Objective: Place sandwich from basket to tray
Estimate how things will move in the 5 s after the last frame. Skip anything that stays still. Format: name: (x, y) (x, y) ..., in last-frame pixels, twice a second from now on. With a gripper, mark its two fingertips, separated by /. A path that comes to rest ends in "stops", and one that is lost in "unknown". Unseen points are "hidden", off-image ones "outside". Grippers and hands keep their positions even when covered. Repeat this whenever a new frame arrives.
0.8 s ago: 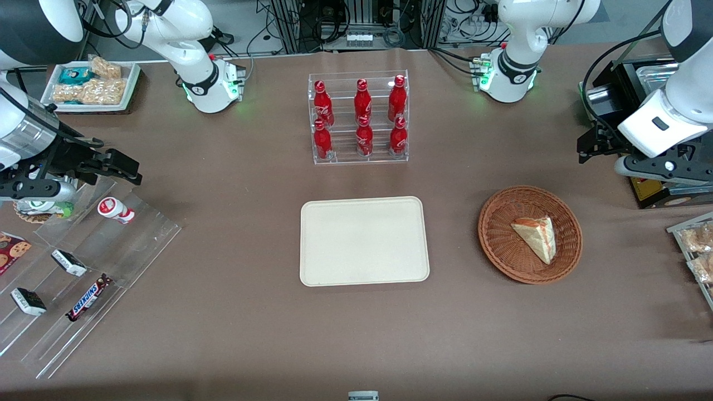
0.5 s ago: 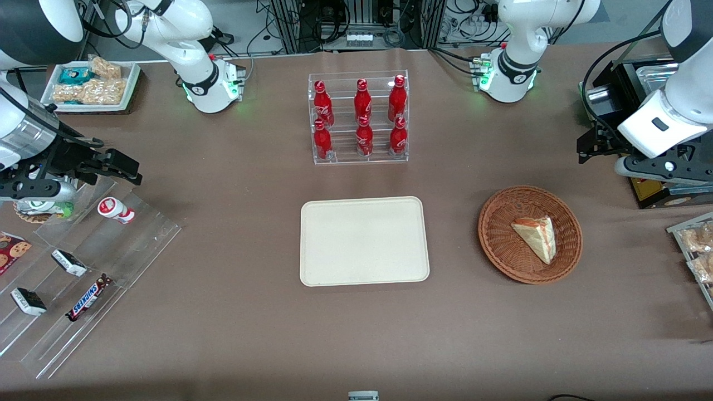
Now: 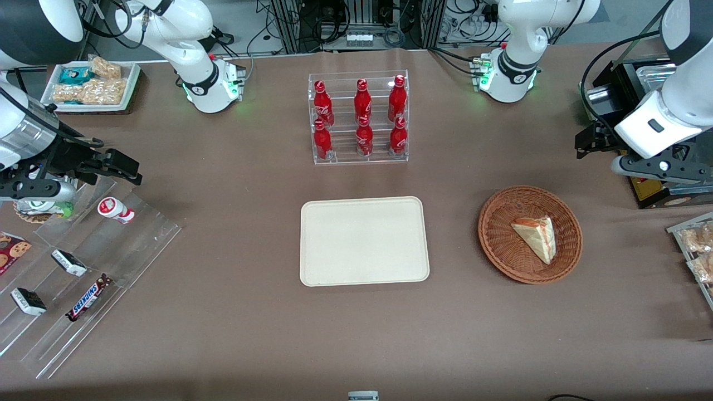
triangular sandwich: (537, 237) (537, 237) (537, 237) (537, 237) (530, 238) (512, 240) (474, 243) (401, 246) (368, 241) stops
gripper: (580, 155)/(626, 161) (555, 187)/(594, 192) (538, 206)/(572, 206) (537, 229)/(562, 213) (531, 233)/(549, 219) (541, 234)/(548, 229) (473, 232)/(478, 231) (392, 231)/(397, 231) (365, 228)/(370, 228) (356, 234)/(373, 233) (366, 217)/(402, 213)

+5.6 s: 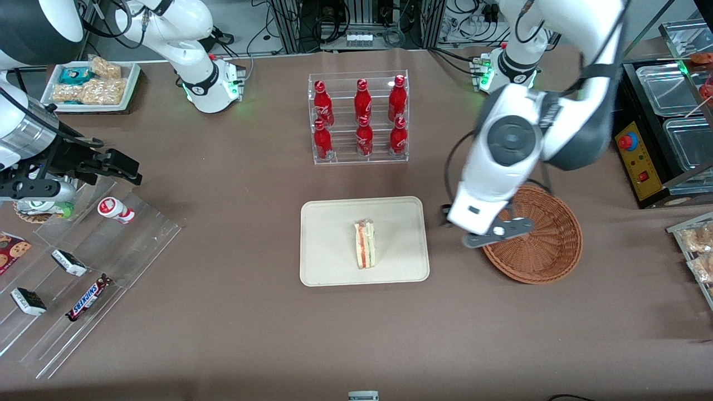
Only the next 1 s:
gripper: (451, 223)/(488, 213) (535, 193)/(576, 188) (583, 156)/(630, 159)

